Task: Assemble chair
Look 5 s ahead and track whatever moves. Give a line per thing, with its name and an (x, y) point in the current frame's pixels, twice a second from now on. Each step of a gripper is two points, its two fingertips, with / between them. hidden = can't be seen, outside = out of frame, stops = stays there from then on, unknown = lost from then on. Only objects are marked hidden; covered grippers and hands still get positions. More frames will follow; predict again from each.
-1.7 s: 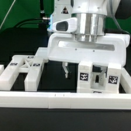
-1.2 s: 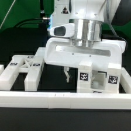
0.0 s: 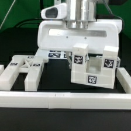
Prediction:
white chair seat with two legs and pegs: (94, 67) (94, 65) (93, 64) (88, 63) (83, 66) (80, 69) stops
gripper: (75, 69)/(77, 69) (75, 65)/(77, 65) (73, 61)/(75, 61) (68, 61)/(70, 61) (65, 64)/(66, 64) (52, 66)/(70, 67) (42, 67)/(65, 68) (40, 67)/(64, 69) (31, 68)/(55, 68) (20, 69)/(45, 69) (16, 75)/(41, 75)

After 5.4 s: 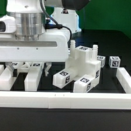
white chair back with cross brace: (23, 71) (23, 71) (21, 71) (20, 68) (21, 61) (21, 55) (27, 47) (37, 36) (47, 30) (59, 25) (73, 27)
gripper: (17, 76)/(41, 76) (18, 80)/(42, 80) (23, 81)/(37, 81) (25, 81)/(36, 80) (27, 65)/(38, 65) (26, 61)/(37, 61) (30, 56)/(41, 57) (38, 43)/(48, 44) (44, 40)/(55, 41) (59, 29)/(70, 29) (71, 32)/(81, 33)

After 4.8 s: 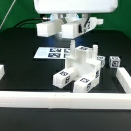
white chair back with cross brace: (69, 26) (78, 29) (82, 32) (86, 36) (89, 38) (90, 37) (89, 37) (89, 38) (89, 39) (88, 42) (85, 47)
gripper: (69, 32)/(80, 32) (77, 35)/(86, 36) (76, 39)/(85, 41) (80, 43)/(89, 44) (85, 45)/(95, 46) (84, 44)/(94, 45) (84, 44)/(94, 46) (86, 45)/(96, 46) (86, 45)/(96, 46) (85, 48)/(95, 49) (83, 52)/(93, 53)

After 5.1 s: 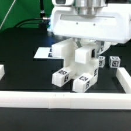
white chair seat with two legs and pegs: (78, 68) (77, 70) (77, 71) (78, 72) stops
white chair back with cross brace: (85, 48) (82, 54) (83, 55) (83, 55) stops
gripper: (83, 54)/(93, 56) (81, 61)/(91, 63) (83, 64)/(94, 65) (76, 63)/(100, 67) (74, 59)/(100, 62) (69, 37)/(96, 37) (63, 40)/(89, 39) (63, 43)/(84, 40) (53, 35)/(68, 32) (50, 37)/(65, 34) (53, 46)/(66, 42)

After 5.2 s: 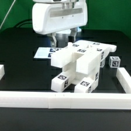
white chair seat with two legs and pegs: (78, 72) (78, 72) (89, 74) (94, 75) (97, 75) (100, 75) (103, 75) (102, 76) stops
white chair back with cross brace: (83, 56) (86, 56) (98, 58) (104, 58) (108, 59) (111, 59) (114, 59) (113, 60) stops
gripper: (55, 46)/(69, 42) (65, 50)/(79, 45) (69, 51)/(84, 46) (69, 52)/(85, 47) (78, 54)/(96, 49) (81, 54)/(100, 50) (79, 53)/(98, 49) (73, 49)/(93, 45) (77, 48)/(98, 44) (92, 49)/(112, 47) (101, 47)/(121, 45)

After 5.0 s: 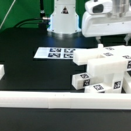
gripper: (101, 47)/(121, 45) (106, 48)/(125, 46) (112, 49)/(130, 47) (111, 51)/(129, 49) (109, 53)/(127, 51) (108, 55)/(126, 53) (109, 57)/(127, 54) (109, 57)/(127, 54) (109, 57)/(127, 54) (113, 57)/(130, 53) (114, 58)/outside

